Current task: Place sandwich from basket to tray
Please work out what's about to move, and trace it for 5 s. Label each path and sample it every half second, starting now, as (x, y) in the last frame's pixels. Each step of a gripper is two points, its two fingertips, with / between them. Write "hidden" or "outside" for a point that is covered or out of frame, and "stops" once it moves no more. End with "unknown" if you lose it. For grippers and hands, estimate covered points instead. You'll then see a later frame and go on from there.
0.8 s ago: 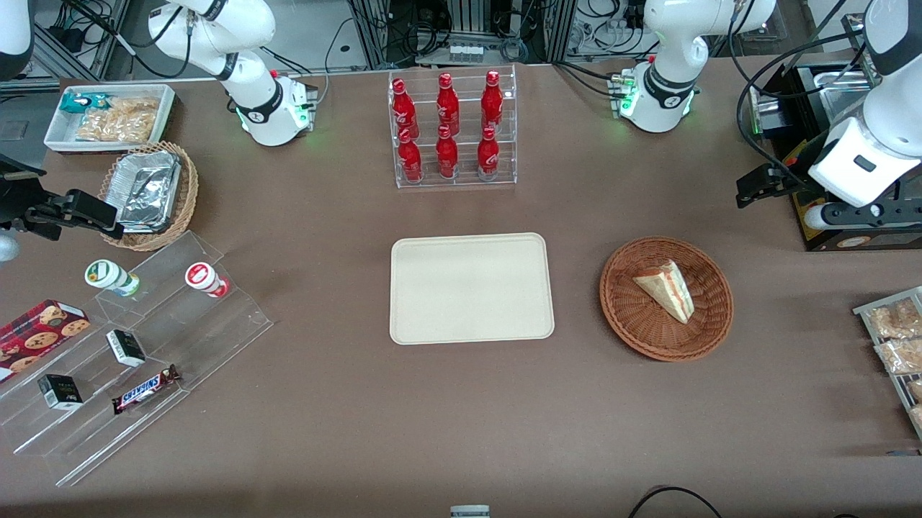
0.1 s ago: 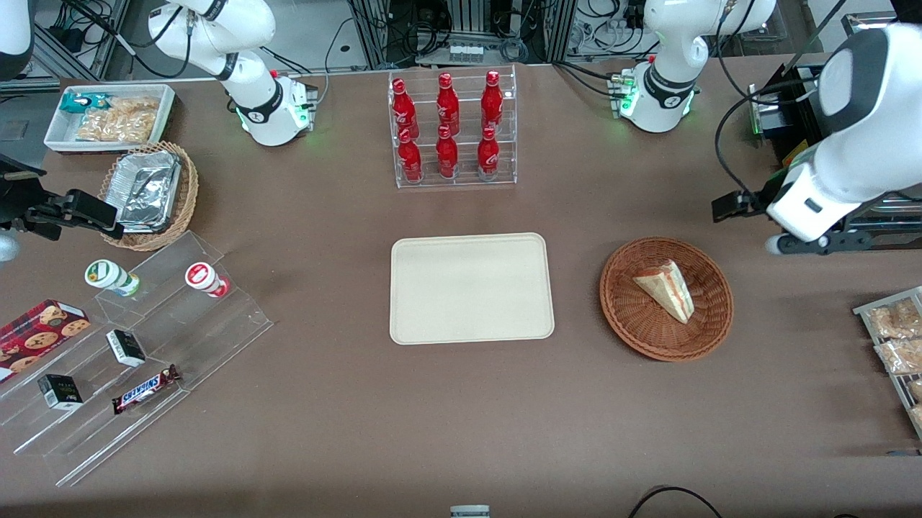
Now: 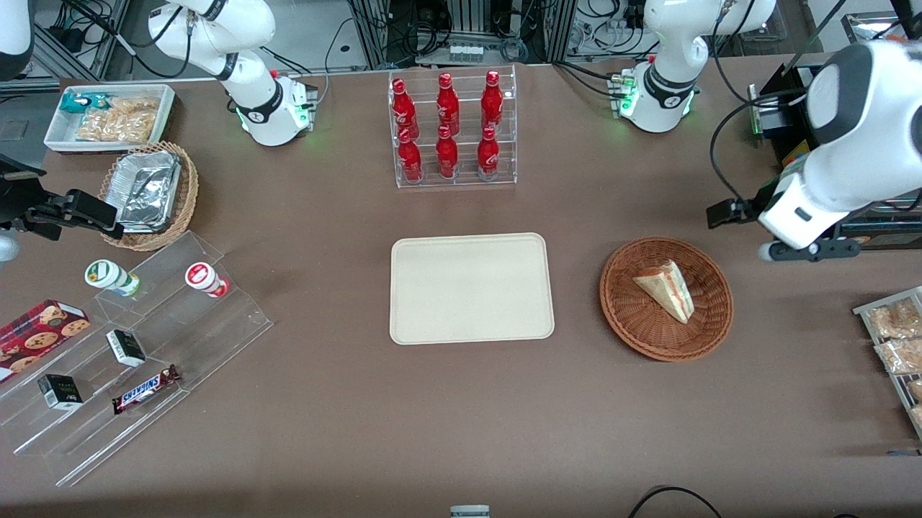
triangular sandwich: (667, 289) (667, 289) (667, 289) (667, 289) (666, 289) (630, 293) (595, 296) (546, 295) (488, 291) (482, 290) (477, 289)
gripper: (712, 223)/(761, 221) (681, 259)/(723, 255) (668, 272)/(701, 254) (661, 290)/(684, 263) (653, 291)/(669, 270) (659, 281)/(666, 277) (617, 274)/(624, 273) (527, 275)/(533, 273) (481, 273)/(487, 271) (471, 271)/(481, 269) (457, 282)/(494, 273)

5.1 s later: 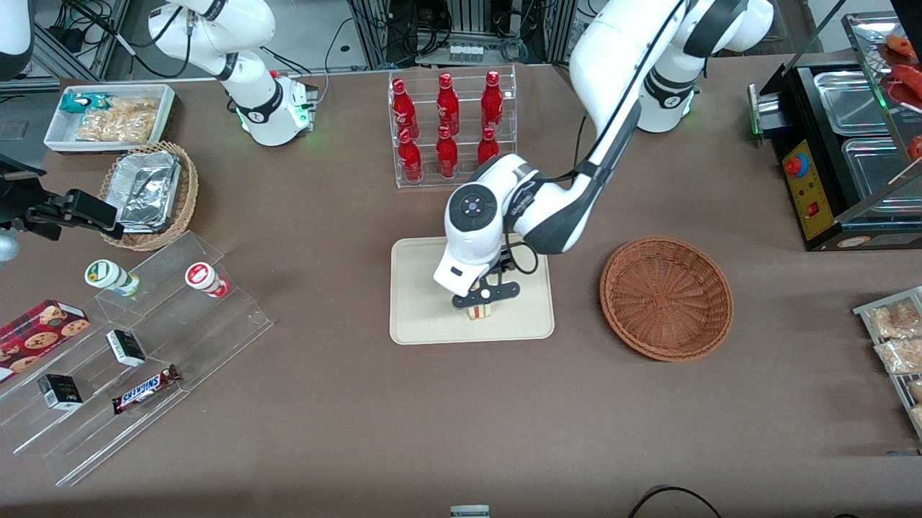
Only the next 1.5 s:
gripper: (460, 284)/(499, 275) (535, 297)/(577, 282) (620, 282)/(666, 271) (686, 242)/(737, 235)

